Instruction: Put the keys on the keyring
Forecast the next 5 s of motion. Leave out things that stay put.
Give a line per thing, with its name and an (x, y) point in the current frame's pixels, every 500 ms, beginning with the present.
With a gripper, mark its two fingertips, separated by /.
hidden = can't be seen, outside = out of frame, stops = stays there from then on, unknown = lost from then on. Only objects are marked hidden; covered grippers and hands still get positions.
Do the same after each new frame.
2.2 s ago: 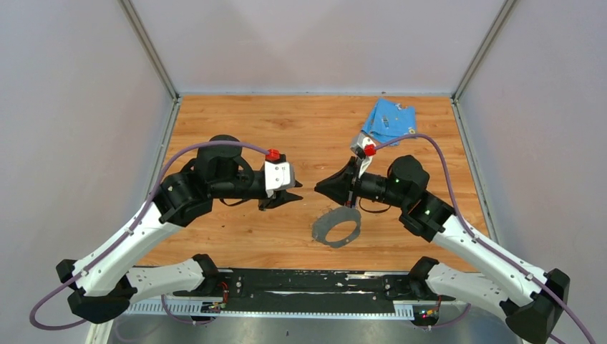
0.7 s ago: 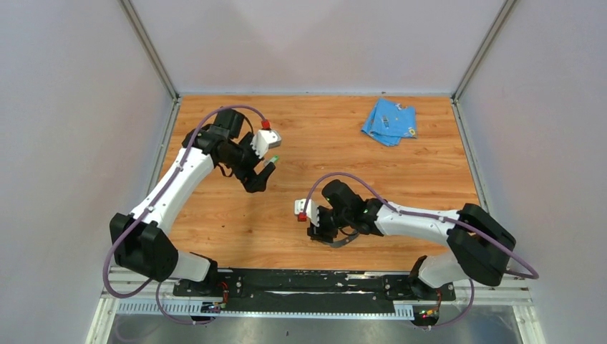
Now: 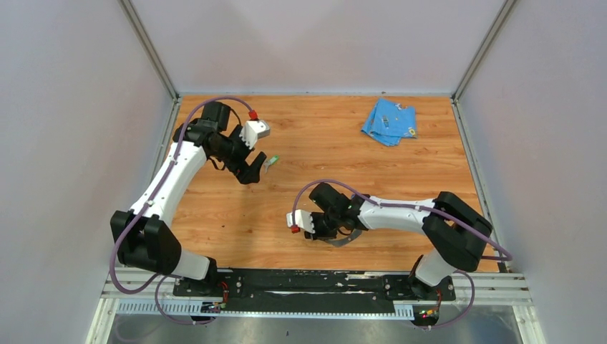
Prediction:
grey metal keyring plate: (337, 227) (333, 224) (294, 228) (303, 222) (293, 236) (298, 228) (301, 230) (300, 235) (306, 239) stops
key with blue tag: hidden hidden (291, 235) hidden (294, 265) (299, 227) (305, 243) (304, 248) (323, 277) (318, 252) (300, 255)
robot's left gripper: (244, 161)/(259, 180) (247, 159)/(260, 180) (265, 177)/(269, 210) (284, 191)/(283, 220) (289, 192)/(288, 217) (289, 198)/(289, 205) (289, 198)/(290, 205) (292, 204)/(291, 220) (291, 212)/(291, 212) (295, 208)/(295, 208) (302, 208)/(302, 208)
robot's right gripper: (315, 238)/(314, 234) (311, 229)/(311, 229) (297, 209)/(297, 209) (290, 207)/(290, 207) (287, 212)/(287, 212) (287, 214)/(287, 214) (291, 216)/(291, 216) (291, 215)/(291, 215) (289, 211)/(289, 211) (297, 209)/(297, 209) (303, 210)/(303, 207)

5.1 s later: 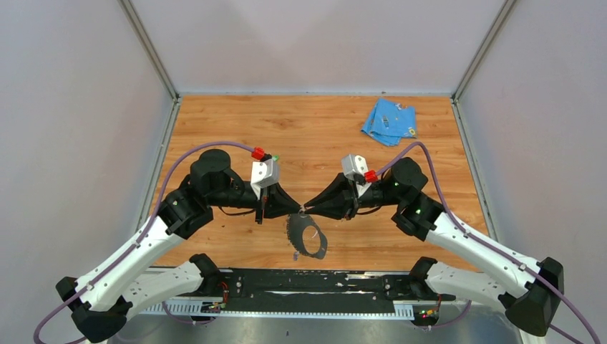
grey metal keyring plate: (306, 236) (303, 226) (302, 216) (311, 215) (326, 222) (322, 227) (319, 224) stops
key with blue tag: (296, 256) (306, 238) (289, 239) (307, 237) (339, 248) (334, 253) (330, 251) (331, 248) (331, 245) (329, 249) (326, 251)
robot's left gripper: (302, 208)/(302, 208) (300, 204)/(300, 204) (300, 197)/(300, 197) (300, 188)/(302, 193) (294, 171)/(298, 202) (297, 195)/(289, 226) (302, 193)/(298, 221) (304, 195)/(302, 213) (300, 196)/(300, 208) stops
robot's right gripper: (304, 211)/(303, 206) (314, 221)/(312, 202) (309, 216)/(312, 192) (314, 200)/(314, 200) (319, 210)/(319, 210) (313, 213)/(313, 213) (309, 205)/(309, 205) stops

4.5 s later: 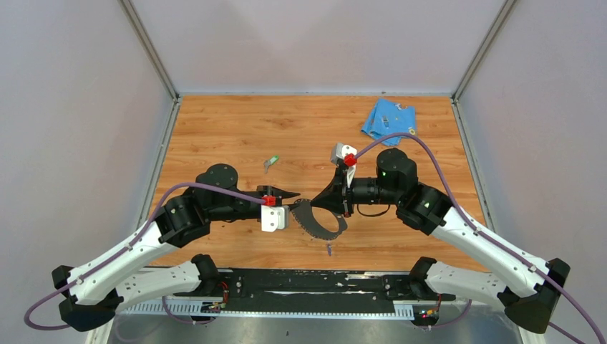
grey metal keyring plate: (319, 220) (317, 222) (303, 224) (300, 227) (310, 230) (306, 228) (312, 224) (316, 219) (316, 218) (304, 224) (289, 233)
key with blue tag: (329, 249) (324, 250) (288, 234) (291, 230) (329, 258) (313, 257) (313, 245) (302, 235) (303, 238) (300, 253) (295, 272)
robot's left gripper: (300, 196)/(300, 203) (300, 199)/(300, 206) (301, 208)/(300, 214) (297, 210)/(296, 216) (297, 210)/(295, 216) (299, 204)/(293, 222) (297, 205)/(297, 226) (304, 202)/(305, 212) (307, 204)/(308, 209) (305, 207)/(305, 207) (299, 211)/(299, 211)
robot's right gripper: (310, 202)/(310, 202) (309, 205)/(309, 205) (304, 212)/(305, 203) (299, 213)/(299, 204) (294, 208)/(294, 208) (294, 211)/(294, 211) (304, 208)/(304, 208) (309, 202)/(309, 202) (307, 204)/(307, 204) (307, 207)/(307, 207) (311, 218)/(313, 204)

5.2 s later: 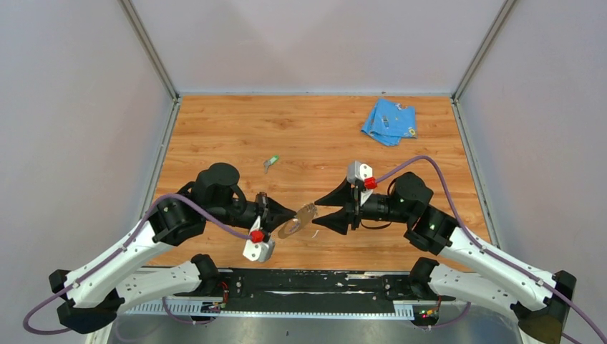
grey metal keyring plate: (297, 220) (287, 244) (300, 226) (300, 233) (295, 232) (290, 231) (294, 226) (301, 220) (305, 219) (298, 230) (299, 224)
key with blue tag: (294, 226) (274, 279) (307, 241) (305, 239) (301, 247) (297, 255) (300, 246) (306, 232) (312, 227) (298, 254) hidden
robot's right gripper: (312, 219)/(314, 203) (311, 223)/(312, 208) (303, 232)/(304, 218) (297, 225)/(298, 217) (296, 218)/(296, 215) (299, 209)/(299, 209) (303, 207)/(304, 204) (302, 208)/(304, 203) (300, 209)/(301, 206) stops

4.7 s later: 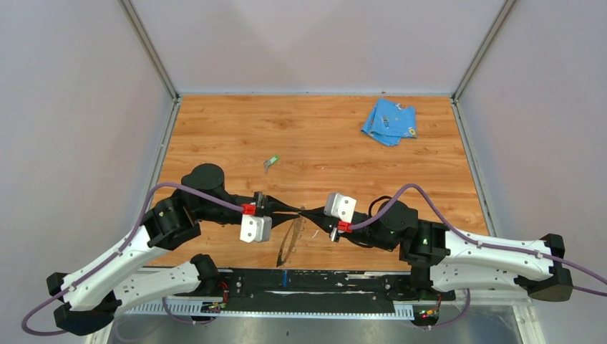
grey metal keyring plate: (290, 239) (300, 224) (298, 235) (301, 238) (299, 229) (291, 235) (284, 237) (284, 239) (280, 245) (280, 245) (282, 236)
key with blue tag: (285, 277) hidden (296, 269) (302, 277) (305, 243) (296, 257) (288, 249) (285, 255) (280, 273) (287, 266) (292, 242)
key with green tag: (271, 163) (271, 163) (271, 163) (271, 163) (271, 163) (271, 163) (271, 163) (271, 163) (271, 163) (272, 166) (276, 176)
robot's left gripper: (301, 212)/(300, 216) (298, 206)/(297, 222) (299, 210)/(299, 217) (300, 214)/(300, 214) (299, 214)/(299, 214) (285, 220)/(285, 220) (279, 227)/(279, 227) (280, 231)/(280, 231) (280, 229)/(280, 229) (280, 228)/(280, 228) (278, 224)/(278, 224)
robot's right gripper: (299, 210)/(299, 210) (302, 210)/(302, 210) (301, 212)/(301, 212) (300, 213)/(300, 213) (299, 221)/(302, 208) (316, 166)/(328, 152) (278, 161)/(283, 147) (265, 162)/(267, 151) (262, 160)/(264, 151) (266, 168)/(269, 161) (276, 179)/(278, 174)

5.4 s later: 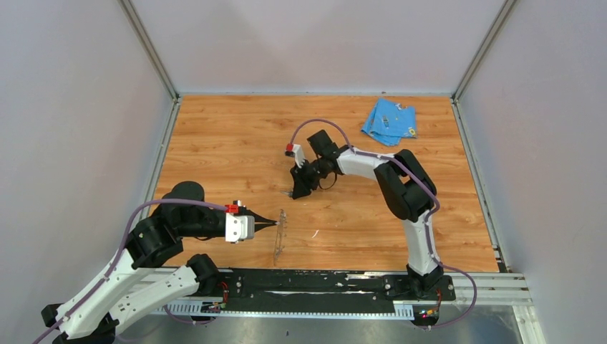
robot's right gripper: (294, 198)/(296, 194) (304, 204)/(310, 197) (311, 190)/(331, 179) (326, 215)/(349, 206) (310, 203)/(326, 193) (294, 197)/(305, 189) (294, 200)/(299, 194) (296, 198)/(300, 194) (300, 196)/(300, 196) (301, 192)/(301, 192) (304, 217)/(304, 217)

